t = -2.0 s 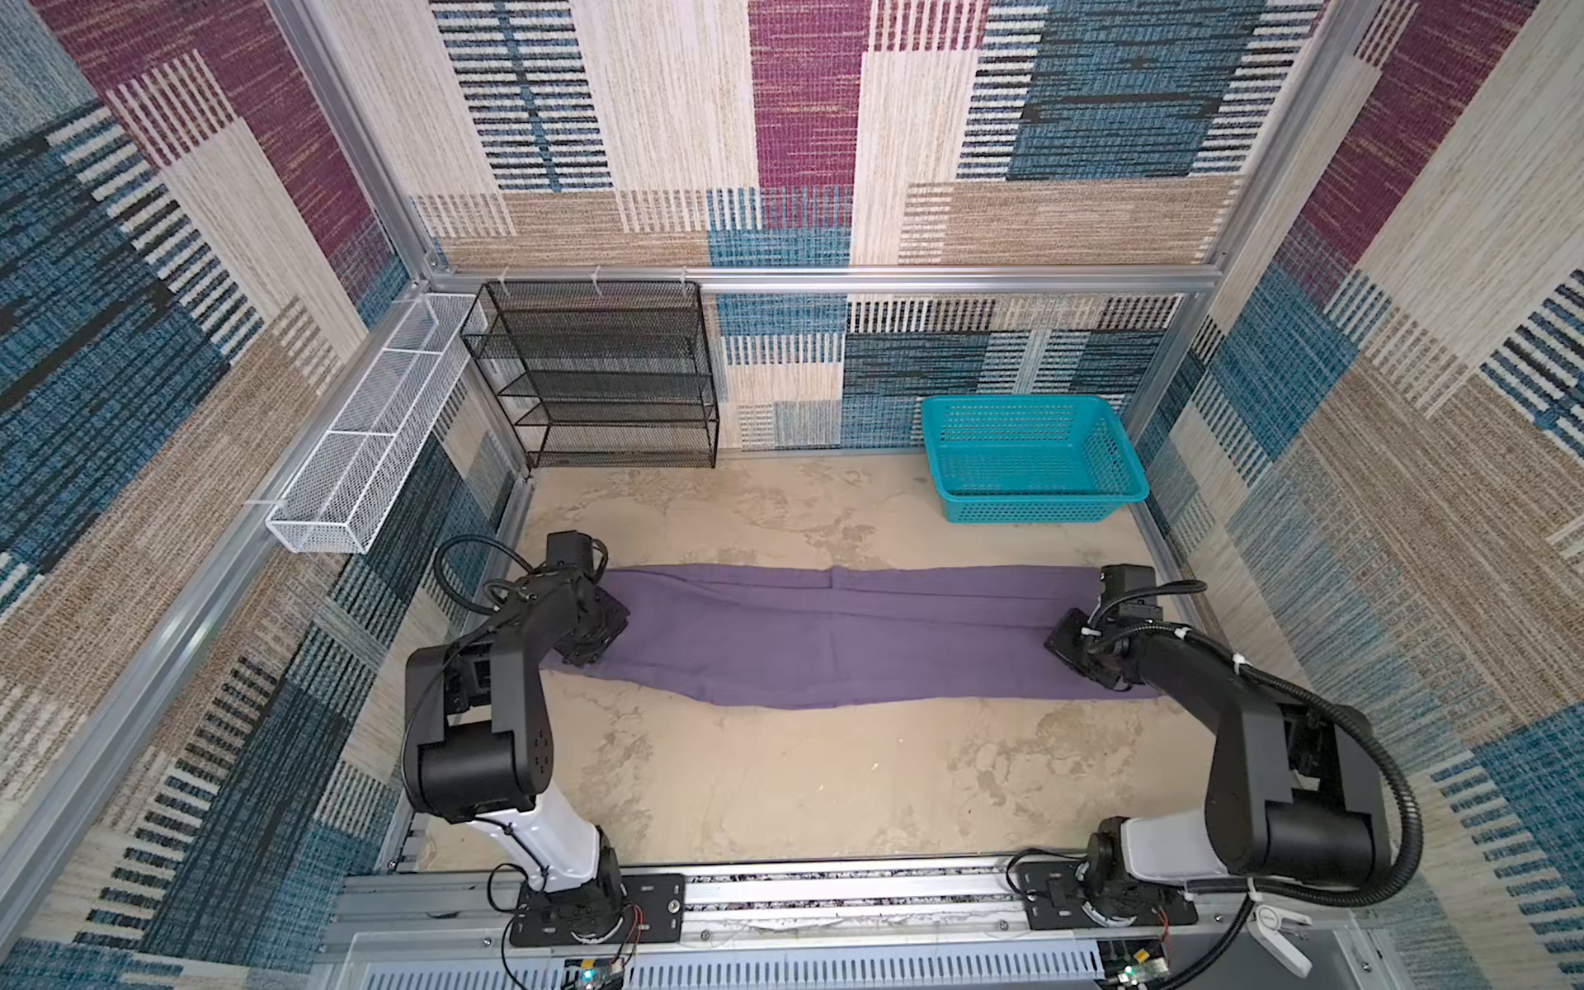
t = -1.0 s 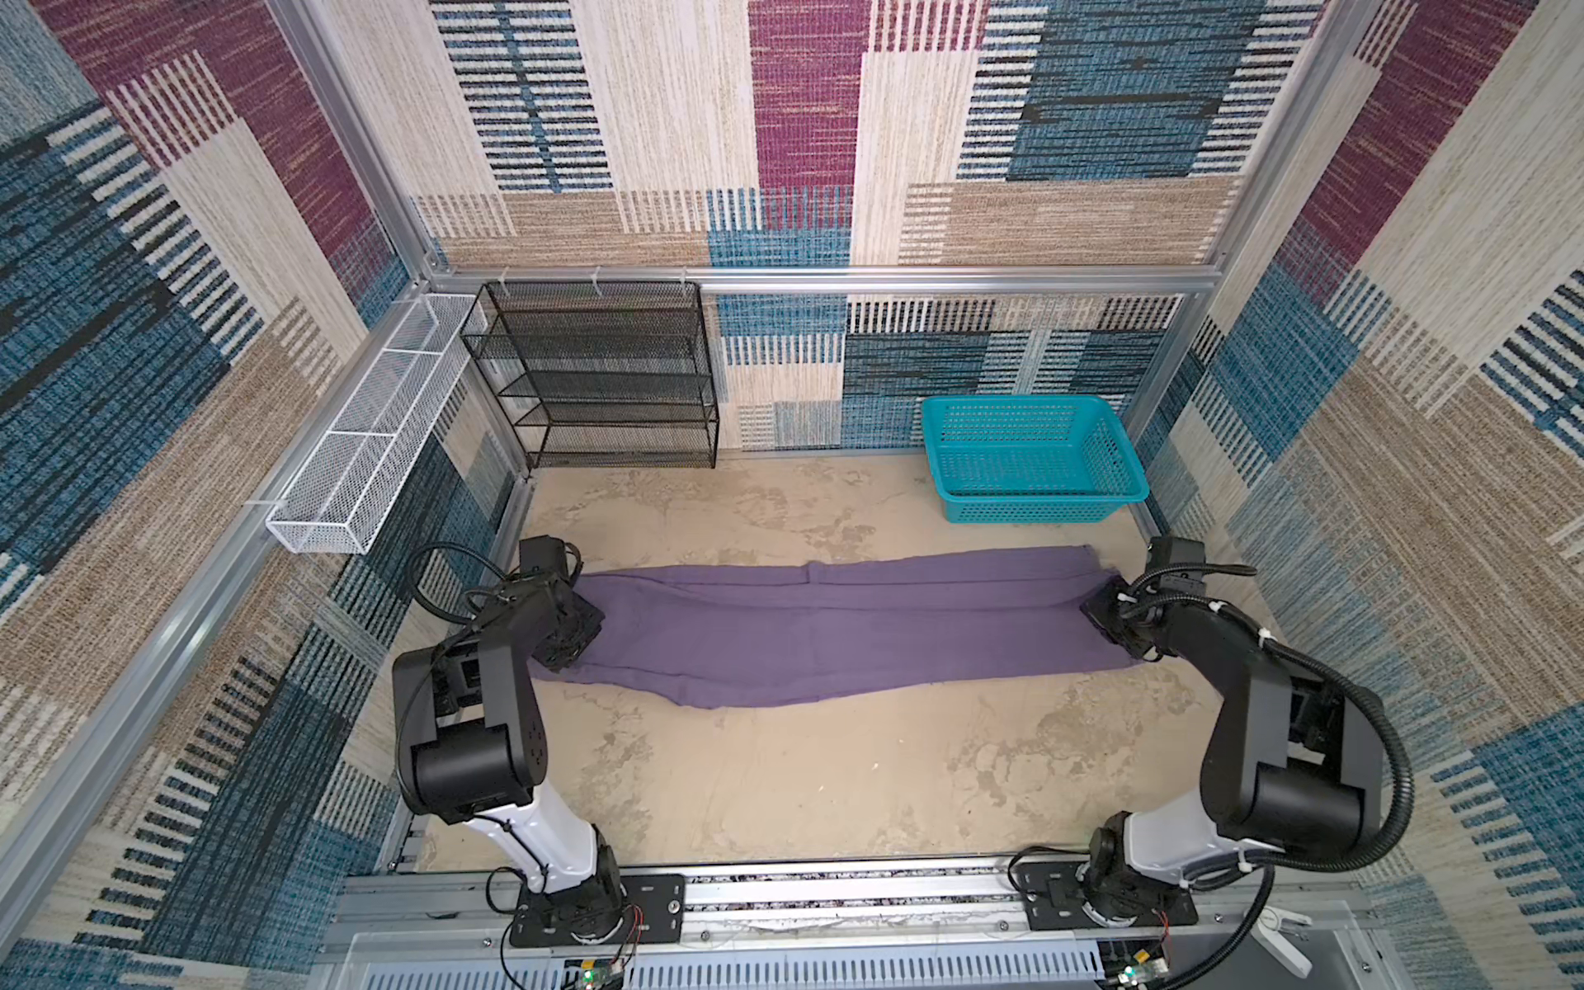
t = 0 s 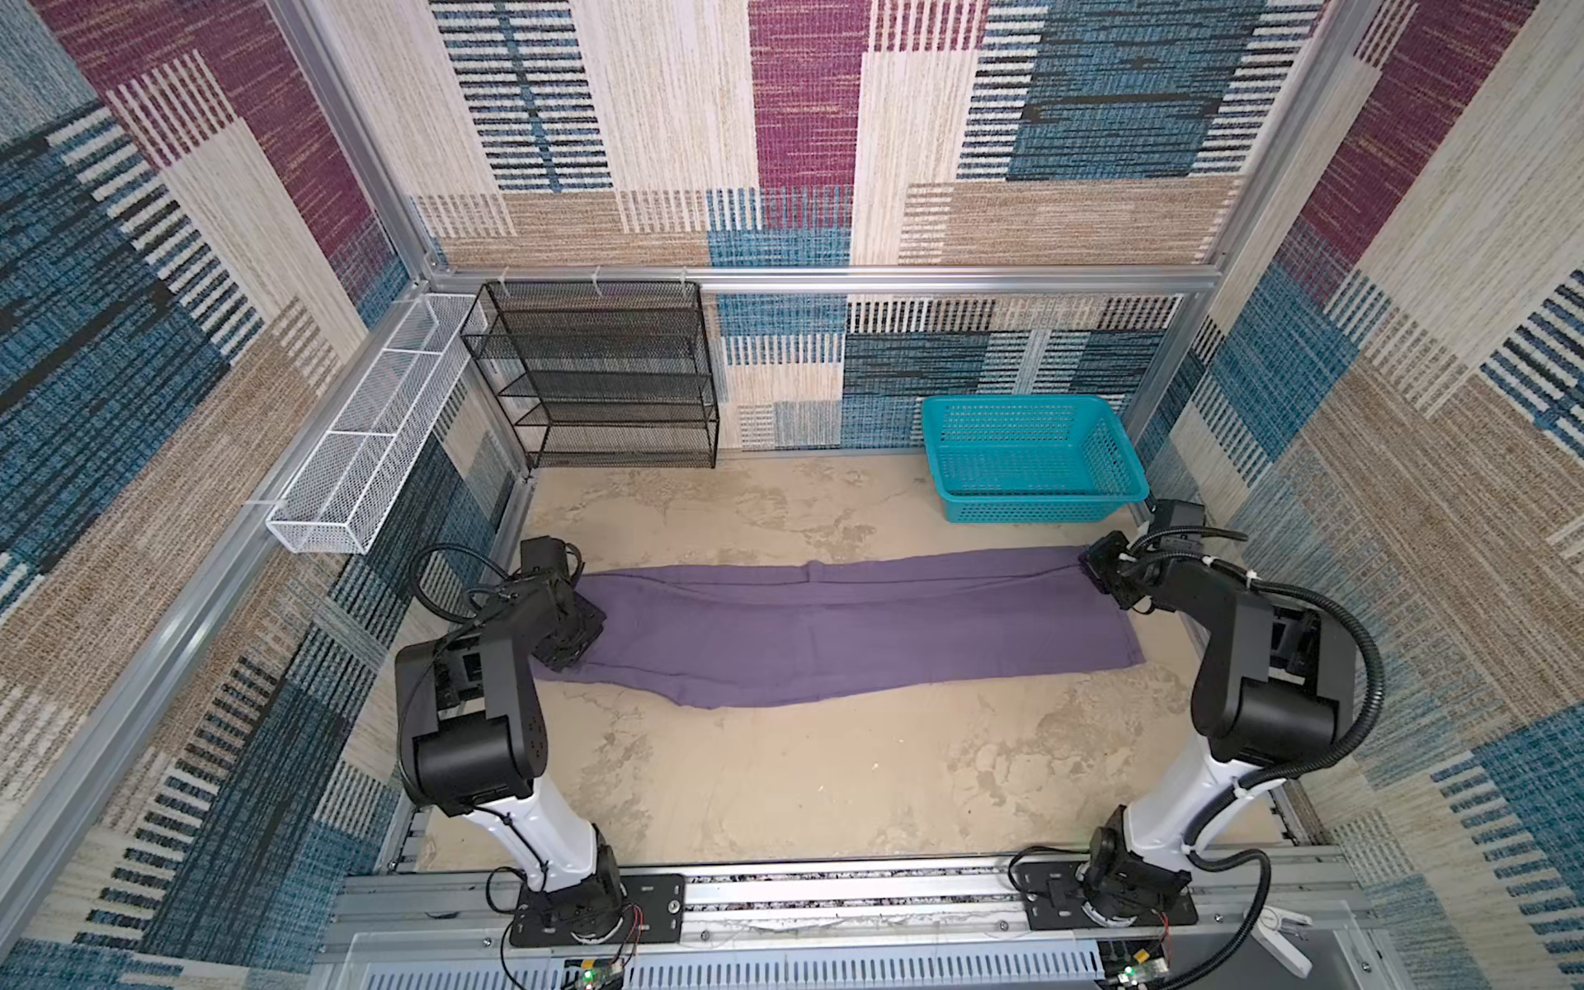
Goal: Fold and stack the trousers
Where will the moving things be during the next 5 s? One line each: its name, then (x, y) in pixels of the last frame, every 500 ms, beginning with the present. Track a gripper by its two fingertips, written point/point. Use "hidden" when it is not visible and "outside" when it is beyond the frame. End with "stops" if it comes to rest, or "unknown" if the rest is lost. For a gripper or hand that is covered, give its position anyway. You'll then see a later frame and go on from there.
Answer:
robot's left gripper: (577, 653)/(589, 638) (574, 653)/(595, 628) (569, 626)/(598, 590) (630, 599)/(666, 569) (783, 596)/(828, 583) (863, 605)/(899, 600) (866, 626)/(900, 621) (875, 619)/(907, 614) (858, 626)/(896, 620) (840, 616)/(880, 607) (853, 607)/(893, 597)
robot's right gripper: (1083, 564)/(1084, 566) (1082, 560)/(1089, 569) (1085, 537)/(1104, 561) (1086, 572)/(1132, 617) (1087, 638)/(1132, 683) (1094, 637)/(1132, 682) (1102, 642)/(1124, 670) (1138, 635)/(1139, 637) (1120, 641)/(1148, 676) (1096, 613)/(1133, 643) (1093, 624)/(1126, 643)

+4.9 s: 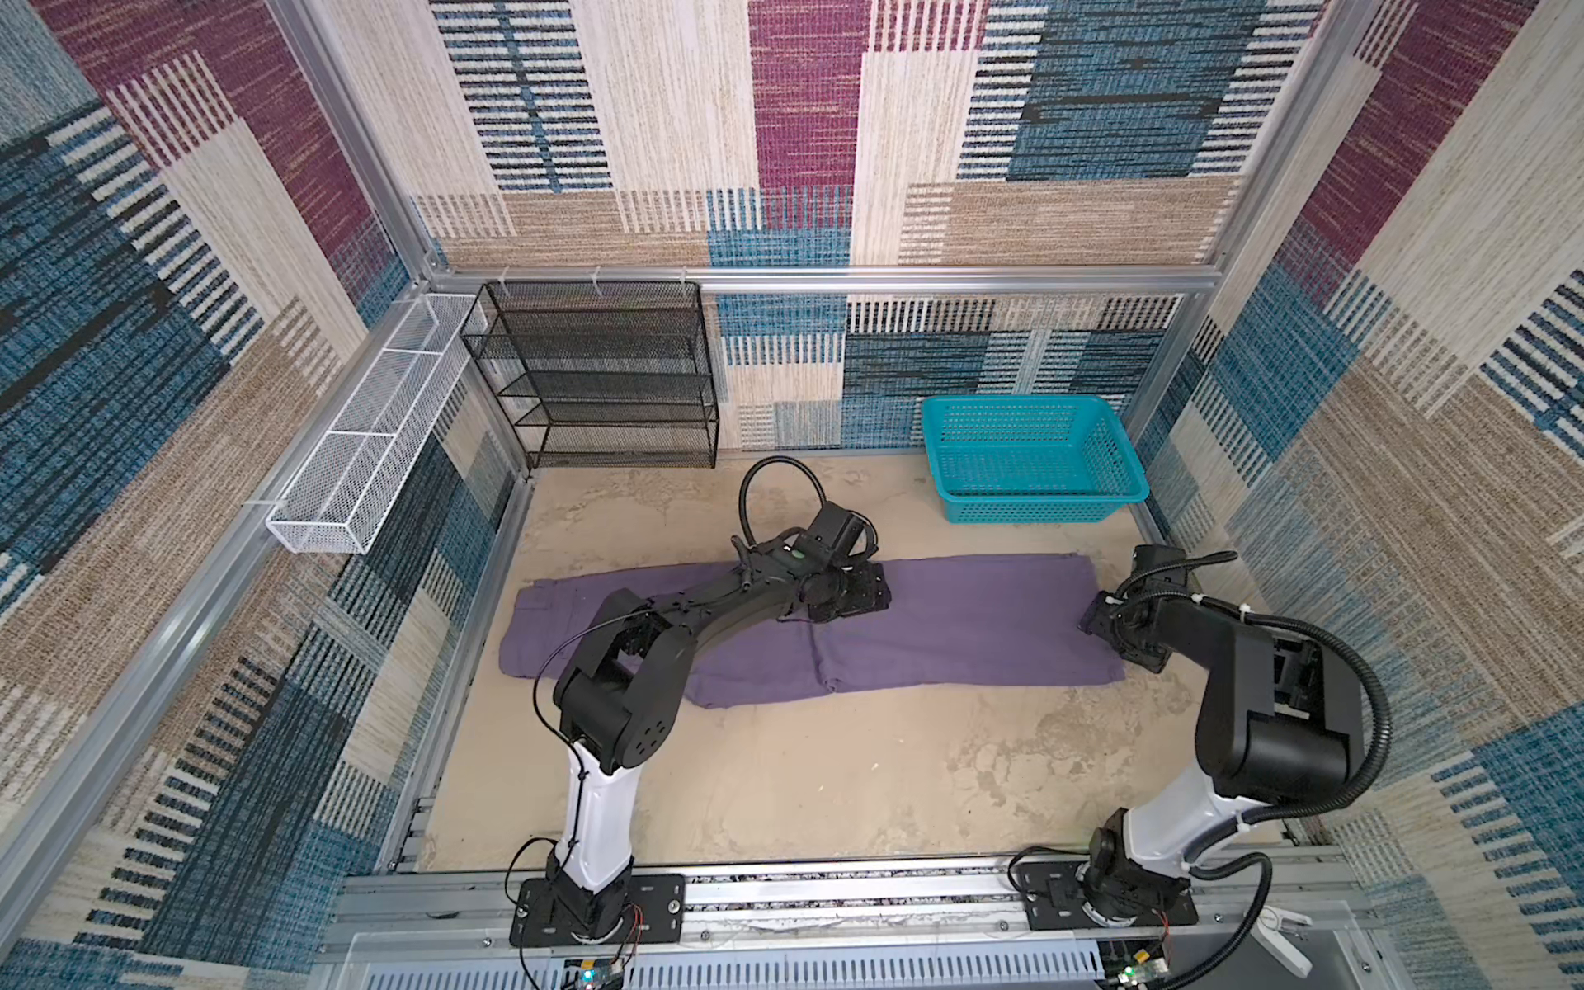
purple trousers: (812, 626) (826, 625) (829, 624) (812, 625) (777, 629) (768, 629) (758, 629) stops
robot's left gripper: (851, 606)/(891, 597) (862, 616)/(901, 606) (915, 631)/(941, 625) (923, 628)/(947, 621) (898, 632)/(925, 624) (827, 611)/(850, 593) (765, 654)/(789, 633) (749, 655)/(773, 634) (739, 654)/(764, 631) (779, 634)/(807, 615) (802, 633)/(803, 632)
robot's right gripper: (1091, 625)/(1136, 652) (1096, 624)/(1097, 624) (1138, 576)/(1142, 579) (1080, 556)/(1084, 558) (987, 540)/(990, 541) (927, 529)/(930, 529) (874, 545)/(878, 545) (832, 552)/(836, 551) (780, 599)/(818, 587) (859, 629)/(897, 625) (888, 614)/(927, 617)

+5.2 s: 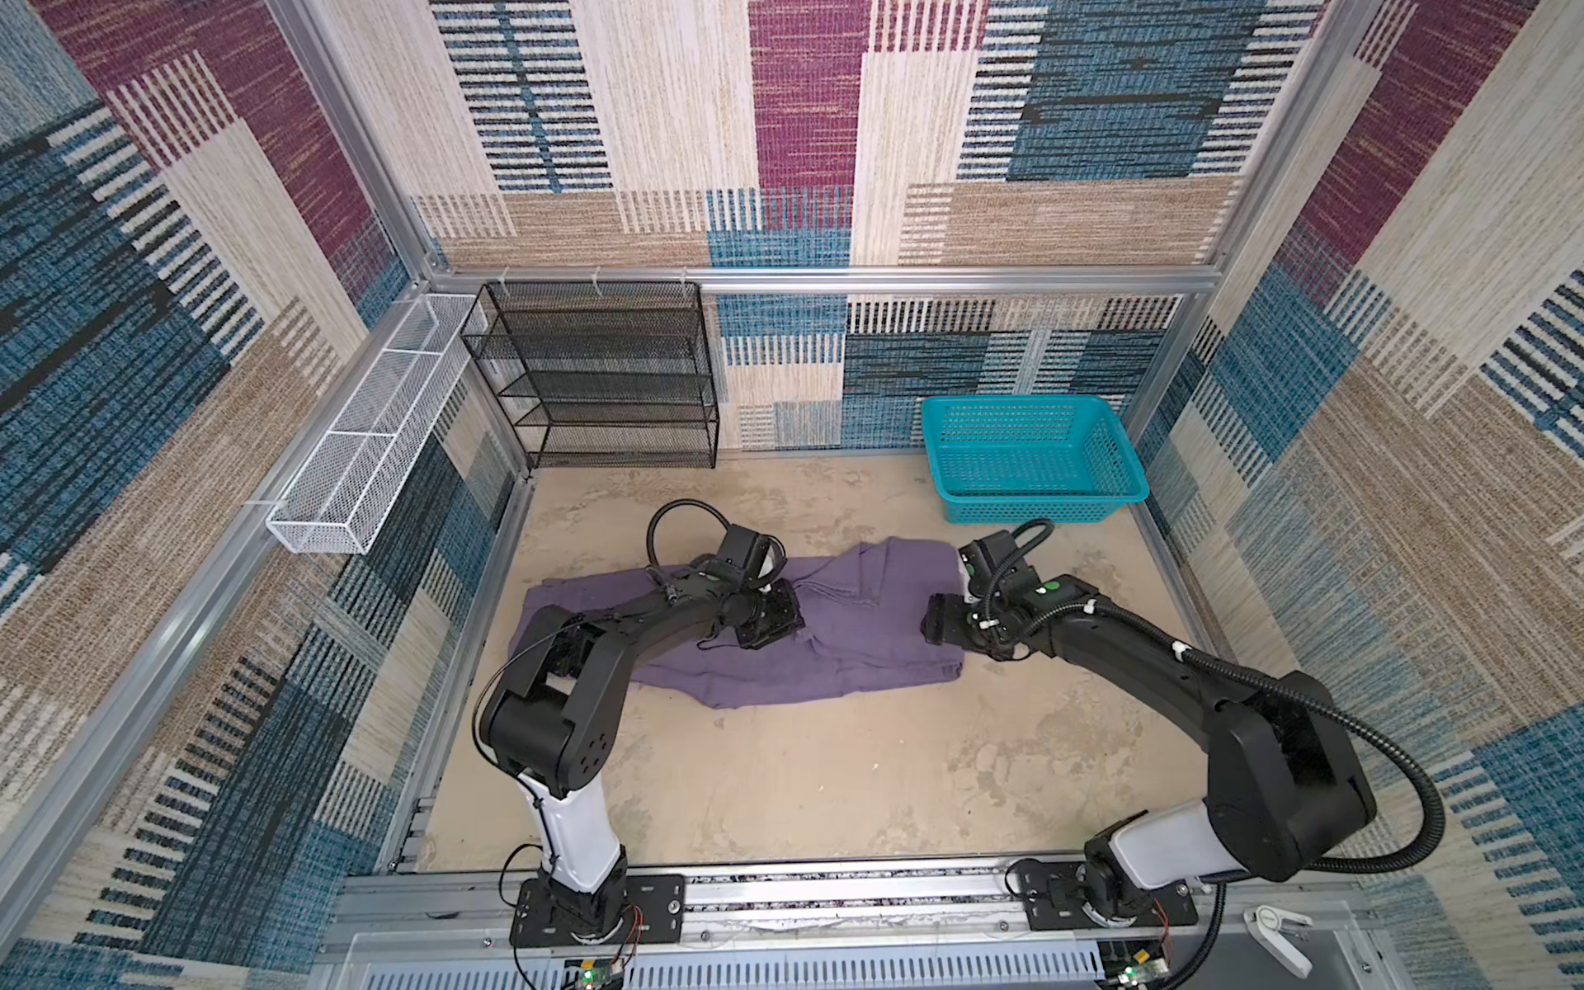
robot's left gripper: (801, 625)/(804, 624) (807, 618)/(810, 617) (802, 633)/(805, 632) (775, 673)/(810, 653) (779, 623)/(788, 619) (796, 632)/(811, 626) (793, 620)/(809, 613) (793, 621)/(817, 611) (797, 626)/(822, 616) (791, 639)/(814, 630) (795, 639)/(815, 630)
robot's right gripper: (922, 628)/(968, 638) (935, 629)/(960, 641) (970, 636)/(972, 637) (978, 624)/(1002, 634) (931, 587)/(932, 587) (868, 586)/(874, 587) (816, 543)/(823, 545) (826, 541)/(846, 546) (928, 595)/(964, 604) (927, 612)/(953, 619) (929, 613)/(930, 613)

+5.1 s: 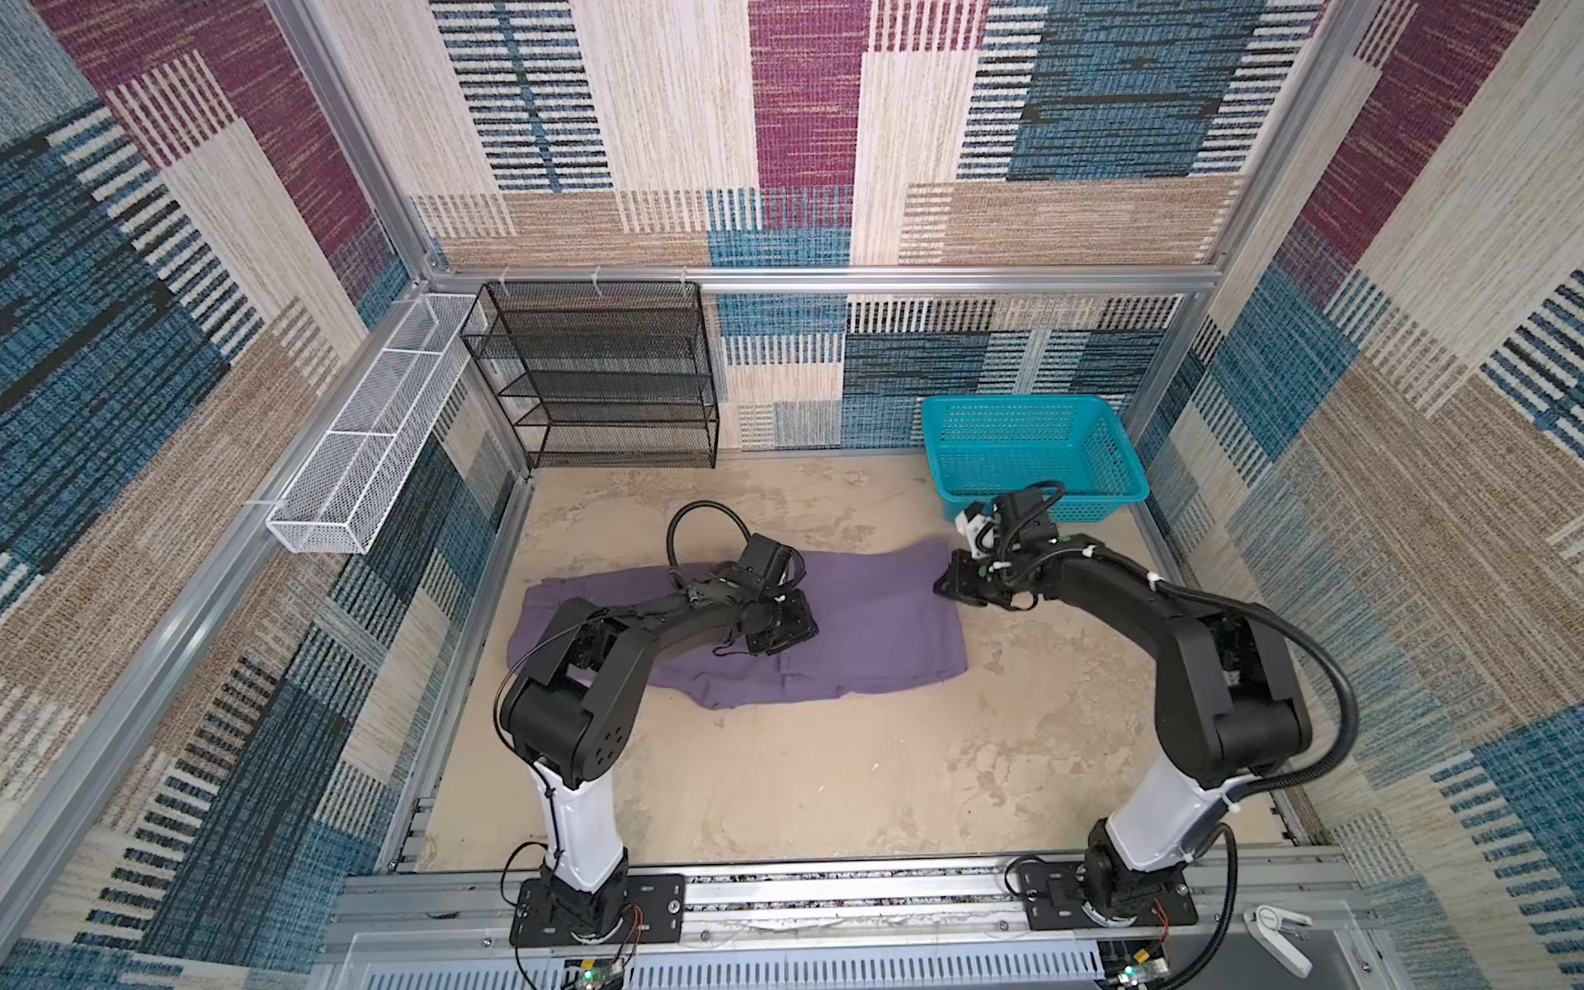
purple trousers: (750, 626) (839, 622) (854, 616) (838, 615) (816, 618) (808, 621) (803, 622) (799, 625) (784, 630) (767, 637) (740, 639)
robot's left gripper: (800, 641)/(819, 632) (851, 631)/(857, 628) (874, 624)/(874, 624) (885, 638)/(886, 638) (830, 606)/(831, 606) (851, 608)/(883, 605) (888, 591)/(943, 596) (915, 586)/(919, 586) (836, 601)/(839, 600) (741, 645)/(743, 643) (683, 680)/(693, 671)
robot's right gripper: (936, 588)/(939, 589) (1007, 550)/(1010, 551) (1012, 544)/(1014, 545) (963, 493)/(966, 494) (900, 506)/(903, 507) (881, 528)/(883, 529) (878, 530)/(880, 531) (880, 537)/(883, 537) (819, 554)/(822, 553) (742, 603)/(745, 602) (710, 595)/(713, 595)

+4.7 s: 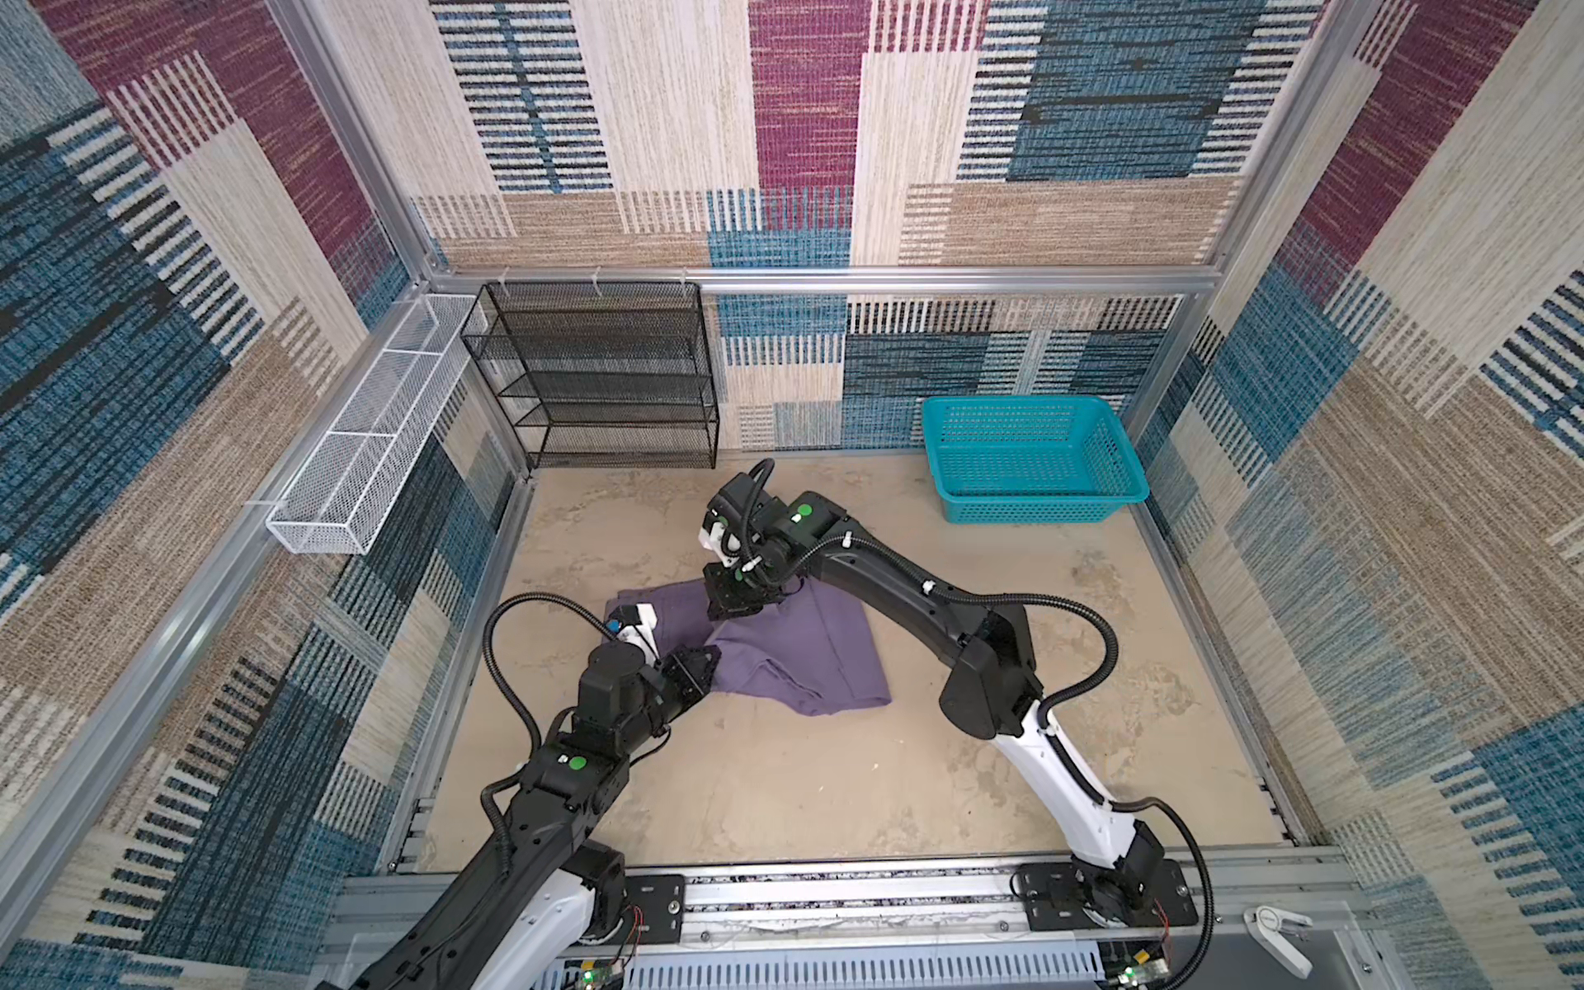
purple trousers: (760, 641) (726, 637) (693, 634) (666, 631) stops
robot's left gripper: (713, 654)/(715, 653) (665, 695)/(685, 675) (636, 693)/(667, 665) (621, 704)/(659, 671) (655, 650)/(680, 636) (622, 649)/(662, 628) (662, 630)/(662, 630) (660, 611)/(663, 609) (660, 548)/(663, 546) (629, 551)/(632, 549) (580, 623)/(582, 620)
robot's right gripper: (716, 610)/(718, 609) (706, 578)/(708, 578) (649, 598)/(651, 598) (628, 599)/(630, 598) (627, 597)/(629, 597) (629, 592)/(631, 591) (638, 594)/(641, 594) (689, 564)/(716, 561) (792, 628)/(827, 627) (760, 618)/(793, 620) (728, 624)/(761, 625)

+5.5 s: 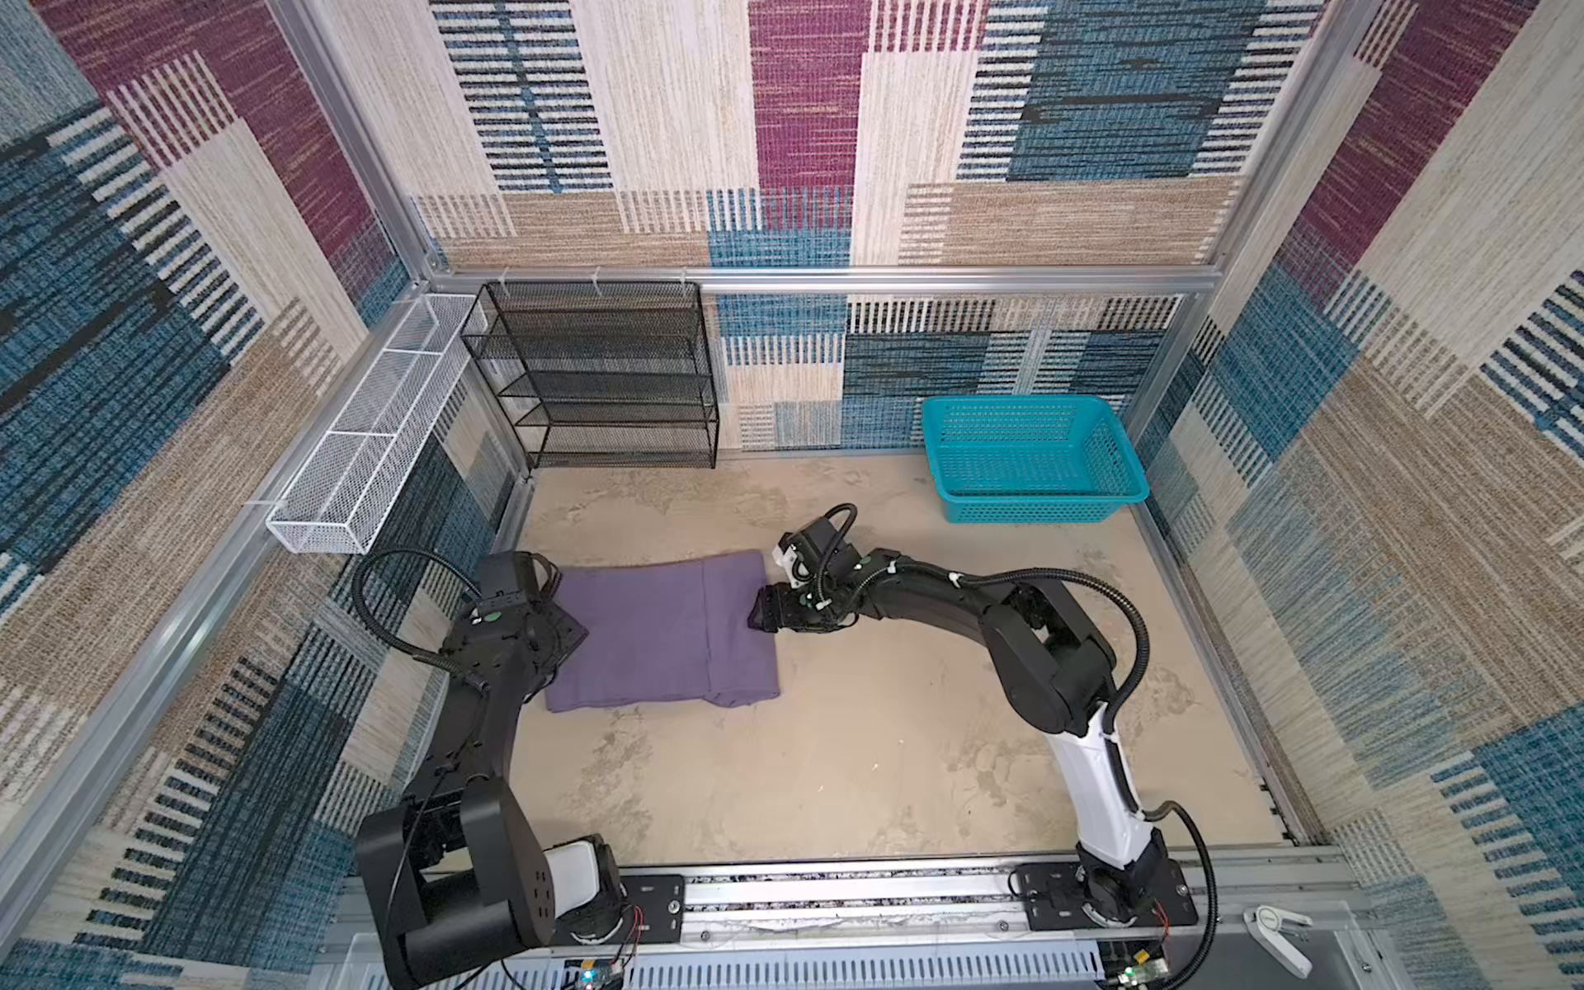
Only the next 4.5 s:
purple trousers: (663, 634) (663, 634) (758, 624) (785, 621) (789, 621) (789, 611) (751, 596) (725, 593) stops
robot's left gripper: (541, 664)/(568, 634) (524, 646)/(555, 611) (565, 655)/(593, 626) (631, 643)/(668, 618) (669, 659)/(721, 635) (694, 636)/(700, 633) (652, 617)/(658, 615) (607, 578)/(658, 559) (708, 644)/(709, 644) (705, 653)/(726, 645)
robot's right gripper: (749, 624)/(786, 624) (756, 626)/(757, 626) (844, 603)/(846, 603) (857, 604)/(870, 605) (875, 594)/(911, 600) (894, 568)/(935, 577) (898, 572)/(938, 582) stops

